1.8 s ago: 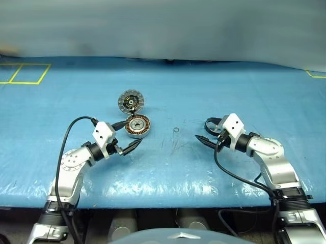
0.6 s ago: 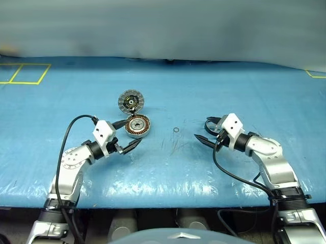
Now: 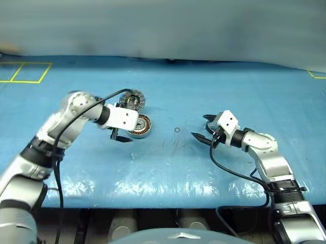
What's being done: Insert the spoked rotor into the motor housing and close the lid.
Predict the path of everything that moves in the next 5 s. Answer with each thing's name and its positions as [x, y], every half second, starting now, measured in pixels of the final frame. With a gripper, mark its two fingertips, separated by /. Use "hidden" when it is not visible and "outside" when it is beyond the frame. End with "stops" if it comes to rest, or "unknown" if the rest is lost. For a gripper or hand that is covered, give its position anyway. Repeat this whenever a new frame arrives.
motor housing with copper coils: [138, 126] [138, 126] [138, 126] [138, 126] [138, 126] [138, 127] [149, 137] [159, 145] [164, 145] stops
round metal motor lid: [131, 102] [131, 102] [131, 102] [131, 102] [131, 102] [131, 103] [146, 112] [157, 120] [162, 119] stops
left gripper: [133, 115]/[133, 140] [144, 113]/[122, 130] [146, 120]/[121, 136] [148, 124]/[121, 138] [149, 124]/[123, 139] [149, 125]/[129, 137] [159, 137]/[137, 148] [169, 149]/[144, 155] [171, 150]/[143, 155] [167, 149]/[141, 155] [152, 134]/[142, 152]
right gripper: [202, 116]/[191, 133] [204, 116]/[195, 134] [203, 116]/[194, 135] [203, 117]/[194, 136] [203, 117]/[194, 137] [203, 118]/[194, 138] [206, 121]/[195, 139] [206, 120]/[194, 138] [205, 121]/[192, 138] [203, 122]/[191, 138] [201, 122]/[189, 138]

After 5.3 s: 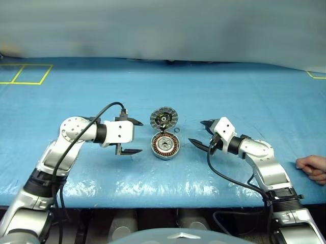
small metal washer: [176, 130] [176, 130] [176, 130] [176, 130] [176, 130] [186, 128] [169, 136] [164, 142] stops
left gripper: [144, 125]/[143, 150] [133, 127]/[145, 146] [133, 128]/[149, 144] [132, 129]/[148, 144] [131, 130]/[147, 145] [134, 130]/[150, 146] [133, 131]/[149, 146] [132, 131]/[148, 147] stops
right gripper: [200, 122]/[188, 138] [196, 124]/[184, 139] [189, 124]/[178, 138] [182, 125]/[175, 134] [176, 127]/[174, 131] [187, 126]/[184, 130] [170, 133]/[167, 139] [165, 138]/[161, 144] [164, 139]/[161, 146] [164, 139]/[161, 145] [162, 136]/[161, 139]

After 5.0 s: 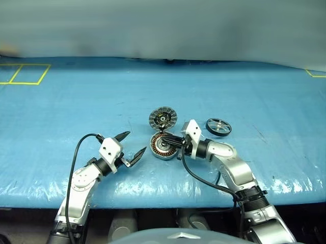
right gripper: [162, 136]/[161, 139] [160, 142]/[159, 145] [161, 142]/[160, 144] [163, 138]/[162, 141] [161, 141]/[160, 143] [163, 141]/[162, 143] [176, 136]/[172, 140] [208, 124]/[199, 133] [215, 121]/[210, 128] [225, 127]/[220, 132] [218, 135]/[215, 137]

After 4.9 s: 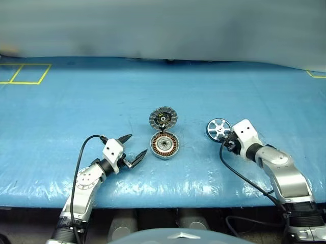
spoked rotor: [219, 130] [203, 131] [187, 131] [173, 137] [169, 140] [168, 141] [166, 143] [164, 144] stops
left gripper: [132, 134]/[148, 149] [133, 134]/[148, 149] [134, 134]/[149, 149] [137, 138]/[151, 153] [137, 139]/[151, 154] [136, 139]/[151, 154] [136, 139]/[150, 155] [136, 140]/[150, 155] [134, 141]/[149, 156] [134, 140]/[149, 155] [134, 138]/[149, 154]
right gripper: [221, 135]/[218, 137] [207, 135]/[204, 137] [194, 134]/[191, 137] [180, 139]/[178, 143] [176, 141]/[174, 145] [174, 141]/[173, 145] [172, 139]/[170, 144] [170, 137]/[167, 143] [164, 140]/[162, 142] [175, 129]/[173, 131] [177, 111]/[176, 113]

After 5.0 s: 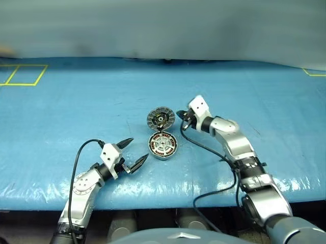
round metal motor lid: [161, 118] [162, 123] [164, 144] stops
left gripper: [134, 138]/[149, 154] [130, 141]/[146, 156] [130, 140]/[146, 154] [130, 139]/[146, 154] [131, 139]/[147, 154] [131, 139]/[147, 154] [132, 139]/[147, 153] [131, 139]/[147, 154] [131, 140]/[147, 155] [130, 139]/[146, 154] [149, 138]/[151, 141]
right gripper: [177, 111]/[176, 113] [155, 108]/[153, 110] [161, 139]/[160, 141] [158, 139]/[157, 141] [161, 139]/[160, 141] [162, 136]/[161, 138] [168, 131]/[158, 148] [166, 134]/[158, 148] stops

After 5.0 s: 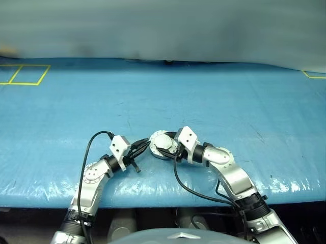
motor housing with copper coils: [164, 145] [166, 145] [168, 145] [172, 138] [171, 139] [169, 139] [167, 139] [166, 143] stops
round metal motor lid: [164, 143] [166, 143] [169, 143] [175, 135] [173, 136] [170, 136] [168, 137] [166, 141] stops
left gripper: [149, 138]/[151, 141] [152, 141]/[154, 143] [155, 140]/[157, 142] [155, 148]/[157, 150] [150, 149]/[151, 151] [143, 149]/[145, 151] [142, 148]/[144, 150] [143, 130]/[145, 132] [157, 139]/[158, 141] [156, 139]/[158, 141] [155, 141]/[156, 143]
right gripper: [165, 133]/[156, 147] [166, 133]/[158, 147] [170, 134]/[160, 146] [180, 126]/[169, 134] [176, 127]/[165, 137] [172, 127]/[162, 139] [169, 128]/[159, 140] [167, 131]/[158, 144] stops

